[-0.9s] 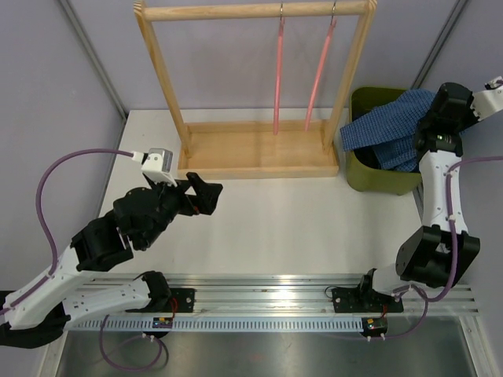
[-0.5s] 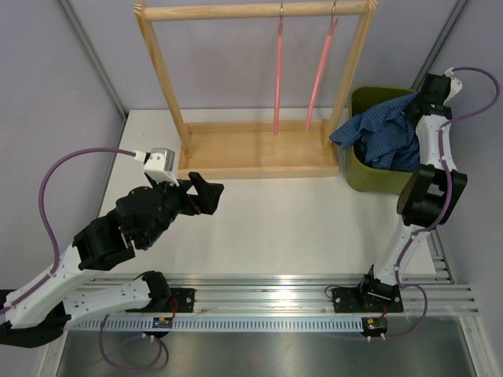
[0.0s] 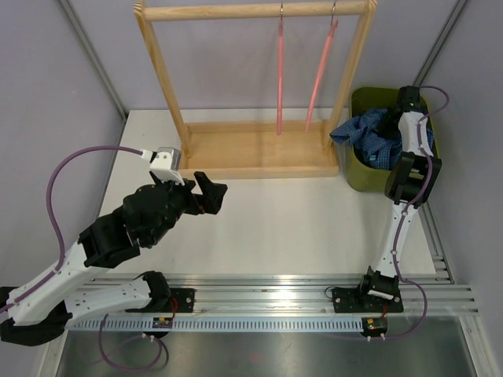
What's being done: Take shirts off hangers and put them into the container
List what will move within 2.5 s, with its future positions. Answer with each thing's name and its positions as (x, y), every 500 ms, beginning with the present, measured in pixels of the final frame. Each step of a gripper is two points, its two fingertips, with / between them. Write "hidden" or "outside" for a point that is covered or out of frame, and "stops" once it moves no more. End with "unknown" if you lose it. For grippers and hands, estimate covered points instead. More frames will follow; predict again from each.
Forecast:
robot's right gripper: (376, 139)/(376, 139) (380, 119)/(401, 134) (362, 107)/(390, 112) (322, 149)/(340, 142) (314, 155)/(329, 147) (313, 153)/(328, 146)

